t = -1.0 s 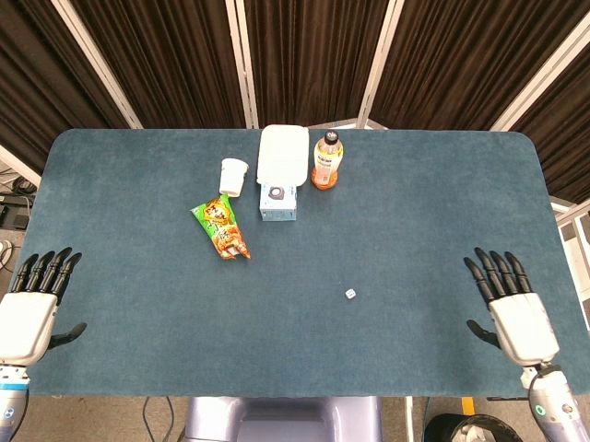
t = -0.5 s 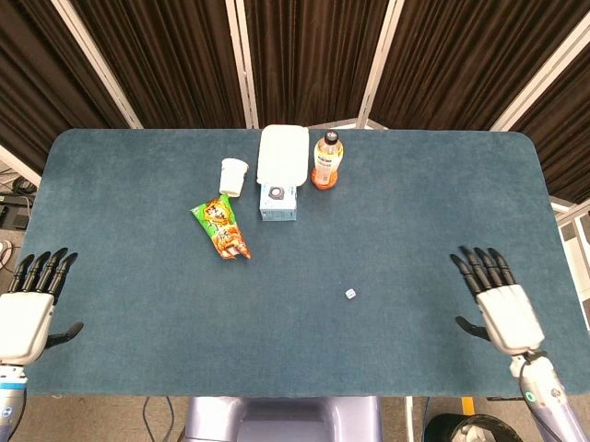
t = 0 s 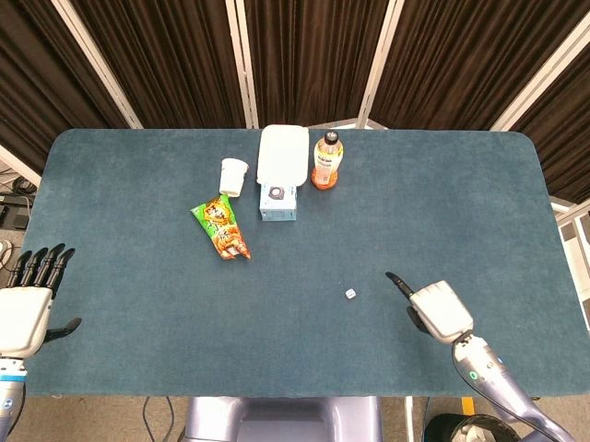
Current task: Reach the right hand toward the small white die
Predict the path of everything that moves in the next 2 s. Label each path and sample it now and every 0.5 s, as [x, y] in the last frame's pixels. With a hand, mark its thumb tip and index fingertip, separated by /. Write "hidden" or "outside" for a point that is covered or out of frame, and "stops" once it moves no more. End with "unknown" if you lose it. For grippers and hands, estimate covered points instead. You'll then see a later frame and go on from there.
right hand: [408, 308]/[386, 274] [395, 318]/[371, 288] [380, 320]/[357, 294] [377, 319]/[355, 294] [379, 319]/[360, 296]

